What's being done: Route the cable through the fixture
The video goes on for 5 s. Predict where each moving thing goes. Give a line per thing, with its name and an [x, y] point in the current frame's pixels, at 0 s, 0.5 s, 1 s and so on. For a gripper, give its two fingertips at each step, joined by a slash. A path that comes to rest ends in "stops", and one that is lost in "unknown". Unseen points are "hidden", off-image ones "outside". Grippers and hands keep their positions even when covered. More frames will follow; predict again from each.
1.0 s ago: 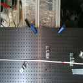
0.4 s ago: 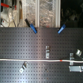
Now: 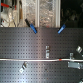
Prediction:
white cable with red mark: [41, 61] [40, 60] [38, 60] [37, 59] [36, 59] [35, 59] [35, 59] [35, 59] [35, 59] [34, 59] [34, 59]
robot gripper: outside outside [73, 60]/[73, 62] [72, 60]/[71, 61] [69, 60]/[69, 61] [68, 60]/[68, 61] [68, 60]/[67, 61] [67, 60]/[67, 61] [67, 60]/[67, 61] [66, 60]/[66, 61] [66, 60]/[65, 61]

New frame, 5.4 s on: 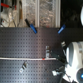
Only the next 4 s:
white cable with red mark: [34, 59] [33, 60] [32, 60] [30, 60] [30, 60] [29, 60] stops
robot gripper: [66, 60]/[65, 61] [64, 59]/[63, 60] [63, 59]/[62, 60] [61, 59]/[60, 60] [60, 59]/[59, 60] [60, 59]/[58, 60] [59, 60]/[58, 61] [59, 61]/[58, 62] [58, 61]/[58, 63]

